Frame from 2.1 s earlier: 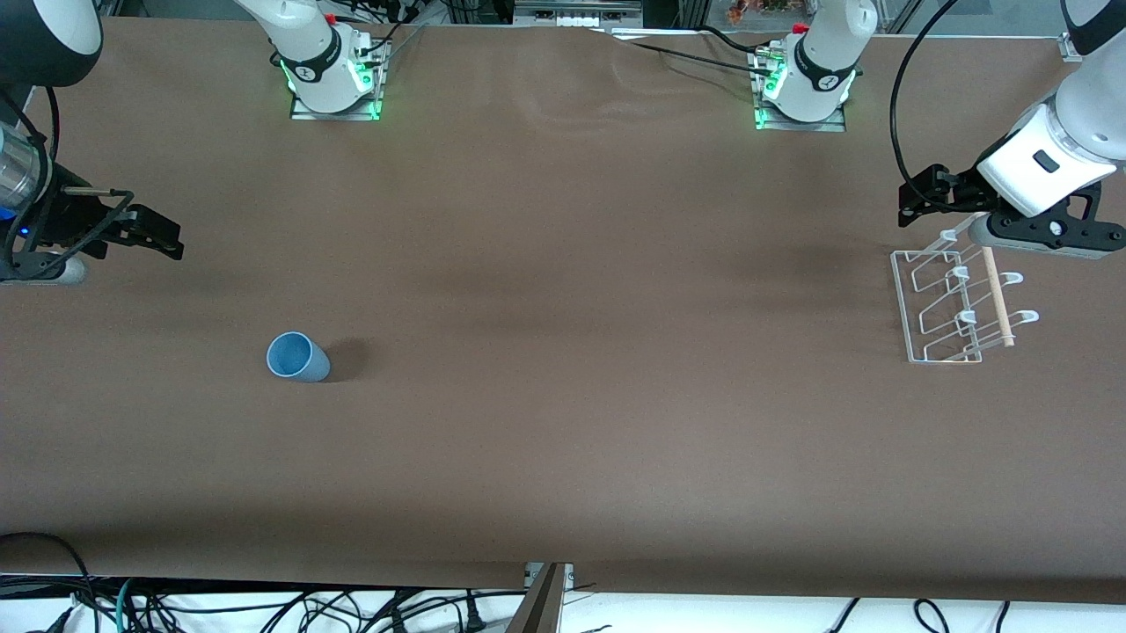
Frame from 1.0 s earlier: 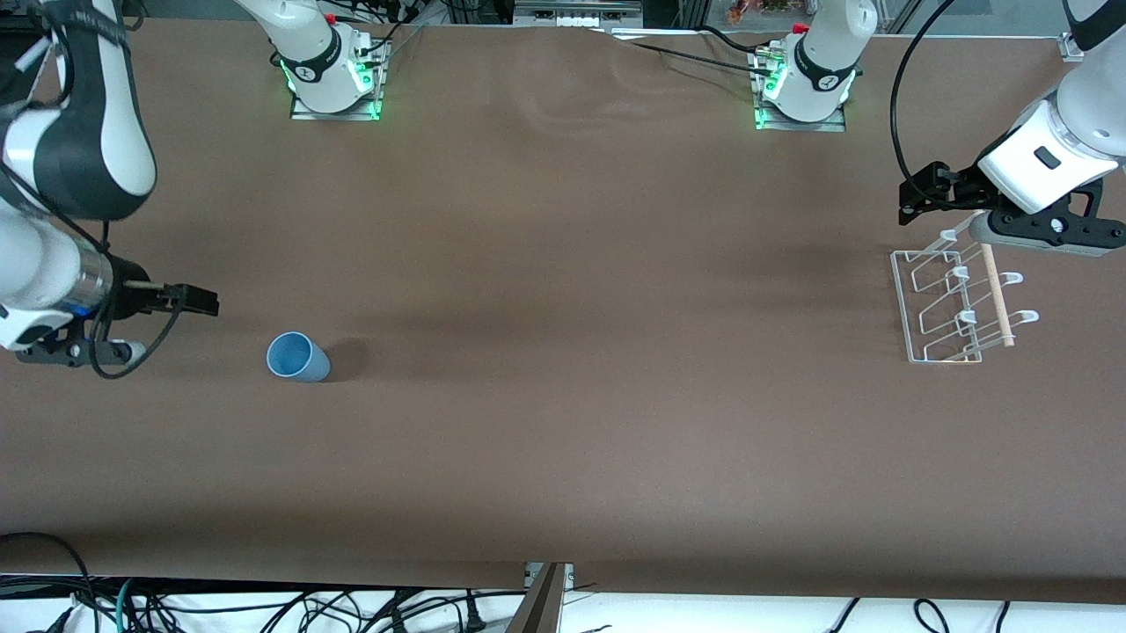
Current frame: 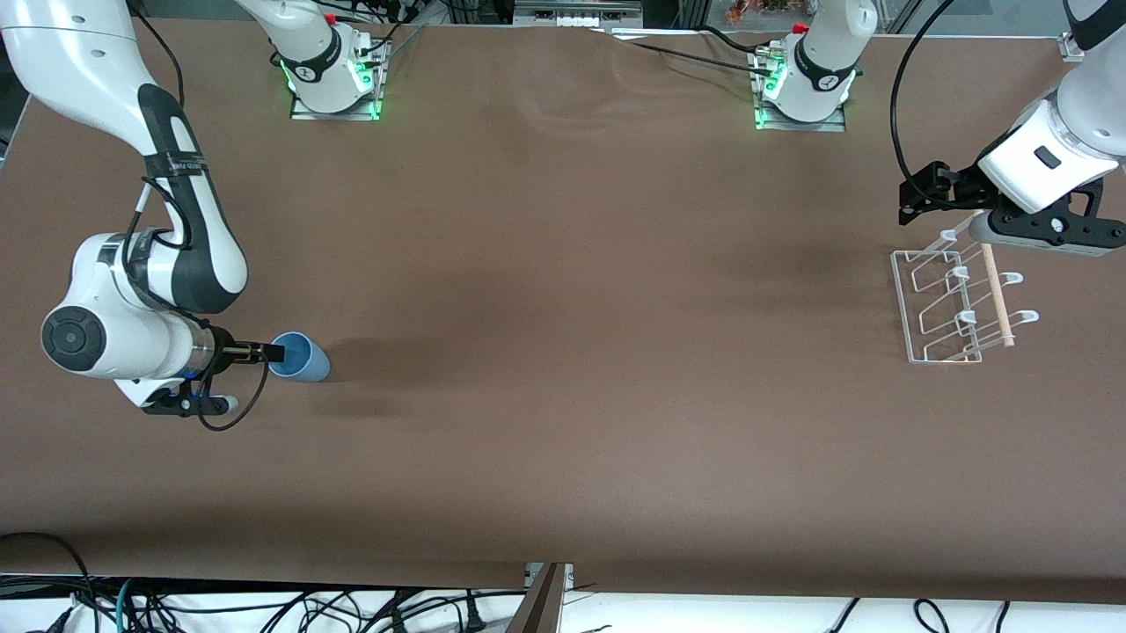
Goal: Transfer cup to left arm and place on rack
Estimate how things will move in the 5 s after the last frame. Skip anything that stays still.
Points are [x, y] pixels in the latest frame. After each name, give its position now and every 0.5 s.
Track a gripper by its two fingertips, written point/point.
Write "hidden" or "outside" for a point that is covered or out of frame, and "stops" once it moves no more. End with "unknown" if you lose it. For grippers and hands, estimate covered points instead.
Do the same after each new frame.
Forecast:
blue plastic cup: [297, 357] [297, 357] [299, 358] [311, 363] [372, 369] [459, 350] [548, 345] [594, 330] [612, 329] [623, 327] [625, 325]
robot's left gripper: [902, 218]/[972, 228] [902, 218]/[972, 228] [901, 218]/[971, 228] [885, 217]/[951, 227] [867, 257]/[931, 268] [783, 311]/[839, 331] [702, 298]/[748, 338] [675, 284]/[698, 344] [660, 286]/[667, 348] [649, 301]/[655, 362] [631, 296]/[635, 356]
robot's right gripper: [228, 354]/[277, 355] [242, 352]/[288, 353] [267, 352]/[278, 353] [283, 362]/[286, 362] [346, 366]/[348, 366] [435, 345]/[437, 345] [523, 337]/[525, 337] [573, 319]/[574, 319] [590, 317]/[591, 318] [601, 313]/[603, 314] [604, 310]/[605, 311]

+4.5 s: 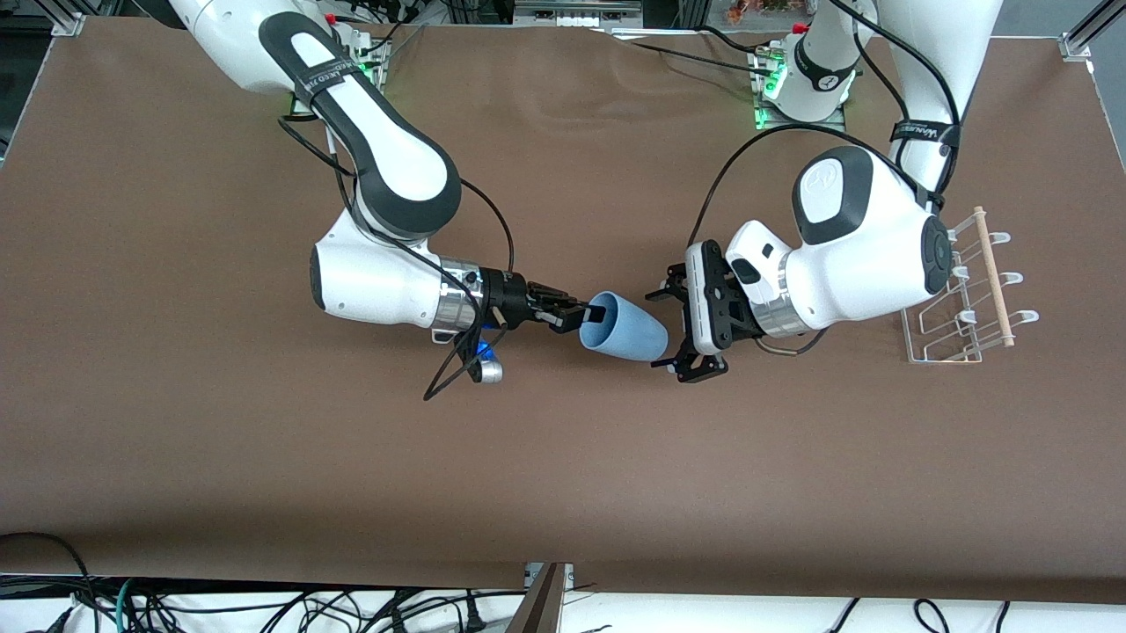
blue plastic cup: [623, 327] [625, 325] [626, 321] [638, 312] [685, 300] [787, 309] [879, 312] [929, 273] [980, 235] [995, 208] [976, 208]
robot's left gripper: [650, 301]/[655, 362] [631, 296]/[635, 356] [630, 304]/[634, 354] [637, 292]/[638, 342] [694, 279]/[693, 328] [805, 287]/[810, 335] [894, 284]/[907, 331] [957, 256]/[982, 299] [983, 228]/[1012, 267] [975, 196]/[1005, 227] [957, 195]/[985, 224]
robot's right gripper: [601, 313]/[602, 314] [604, 310]/[605, 311] [604, 309]/[606, 310] [588, 311]/[604, 325] [483, 317]/[518, 334] [368, 334]/[416, 344] [232, 344]/[291, 346] [153, 298]/[220, 302] [133, 259]/[203, 263] [123, 256]/[196, 254] [119, 256]/[192, 254]

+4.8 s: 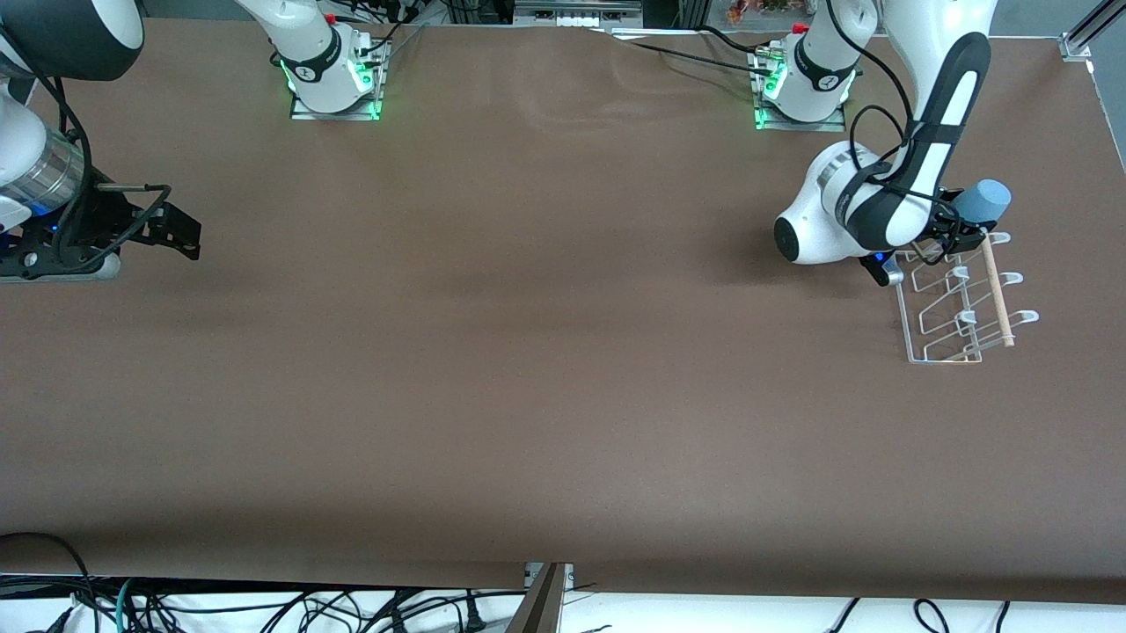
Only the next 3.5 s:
blue plastic cup: [980, 204] [971, 213] [943, 241] [931, 253] hidden hidden [929, 255] [929, 255]
robot's left gripper: [962, 195]/[991, 224] [956, 201]/[982, 231] [949, 206]/[975, 239] [949, 211]/[981, 245] [920, 219]/[970, 243] [868, 233]/[924, 250] [893, 275]/[962, 292] [900, 263]/[974, 282]

